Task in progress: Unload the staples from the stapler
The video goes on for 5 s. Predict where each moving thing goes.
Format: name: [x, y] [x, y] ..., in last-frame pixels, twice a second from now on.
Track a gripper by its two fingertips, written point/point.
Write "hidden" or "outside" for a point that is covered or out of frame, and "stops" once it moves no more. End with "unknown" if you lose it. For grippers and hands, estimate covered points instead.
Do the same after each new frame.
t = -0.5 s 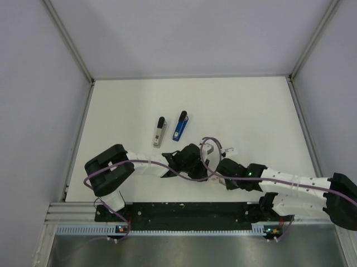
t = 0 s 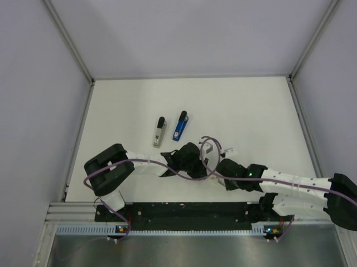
robot's right gripper: [227, 183]/[227, 183] [226, 184]/[226, 184] [226, 184]/[226, 183] [225, 182]/[225, 182] [224, 181]/[224, 181] [221, 182]/[221, 182] [218, 182]/[218, 182] [220, 178]/[223, 178] [225, 175]/[228, 175] [230, 176]/[230, 176] [224, 177]/[224, 177]

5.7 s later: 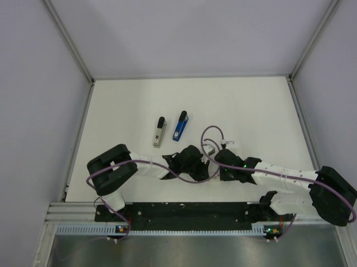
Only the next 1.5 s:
robot's left gripper: [209, 178]/[209, 178] [206, 176]/[208, 178] [192, 165]/[201, 172] [170, 137]/[189, 147]
robot's right gripper: [221, 176]/[221, 176] [221, 173]/[222, 173] [223, 151]/[232, 151] [218, 130]/[239, 129]

